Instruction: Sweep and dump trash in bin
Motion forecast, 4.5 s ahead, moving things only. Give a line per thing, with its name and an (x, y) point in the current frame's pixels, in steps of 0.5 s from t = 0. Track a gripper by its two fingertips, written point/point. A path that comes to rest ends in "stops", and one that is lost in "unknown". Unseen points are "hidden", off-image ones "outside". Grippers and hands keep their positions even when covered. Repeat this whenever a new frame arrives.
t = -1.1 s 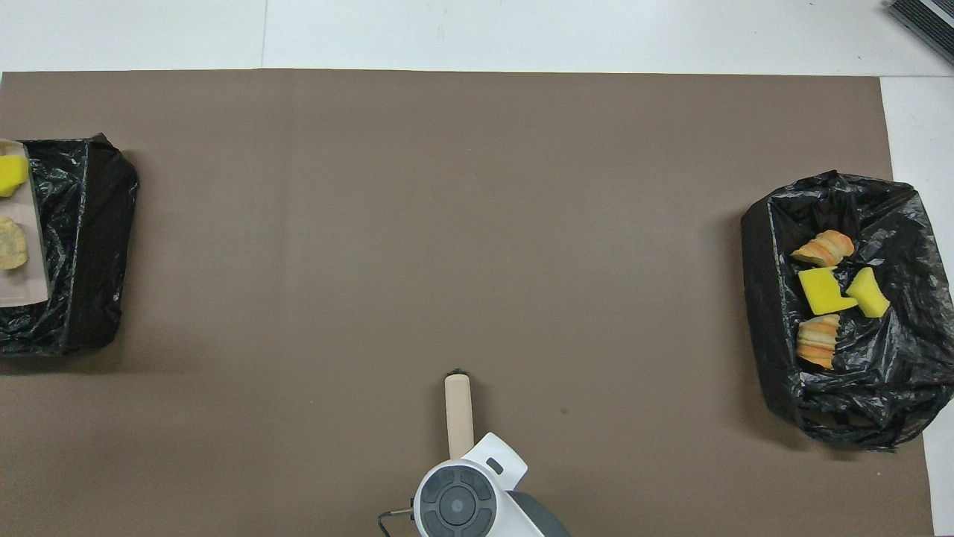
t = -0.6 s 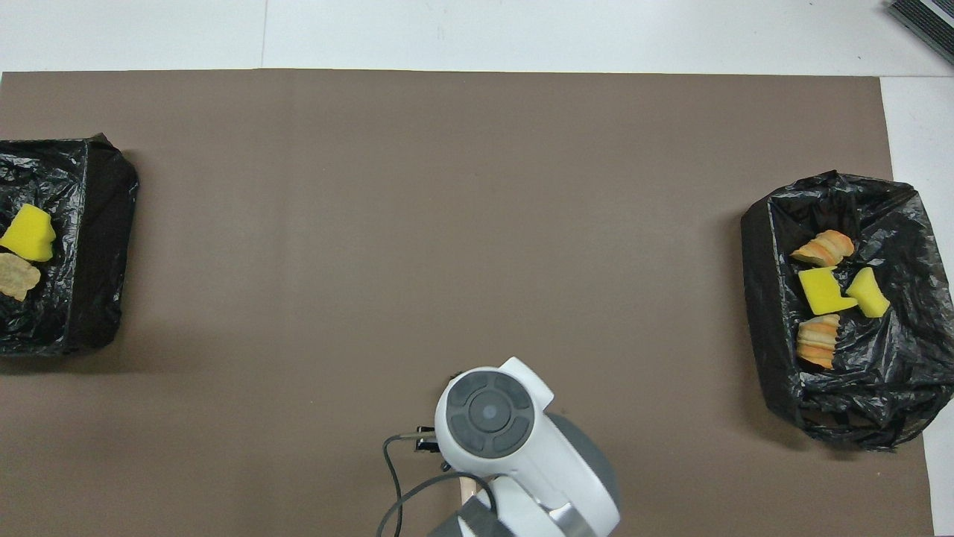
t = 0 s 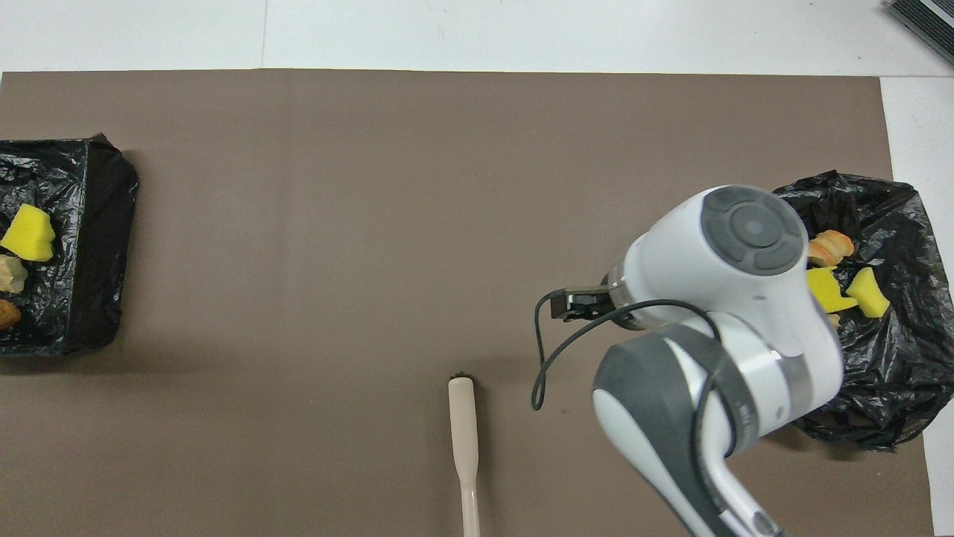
beige dustpan: hidden (104, 195) (218, 187) (368, 216) (446, 247) (461, 256) stops
robot's left gripper: outside outside (141, 246)/(126, 228) (363, 282)/(343, 278) (468, 309)/(448, 310) (473, 299)/(436, 301) (371, 274)/(310, 266) (190, 286)/(114, 270) (127, 275)/(44, 254) (94, 249)/(10, 229)
robot's right gripper: (639, 310)/(575, 310) (775, 252)/(706, 255) (870, 238)/(796, 234) (935, 247)/(856, 239) outside/(881, 247) (943, 270)/(863, 261) (922, 264)/(840, 260) stops

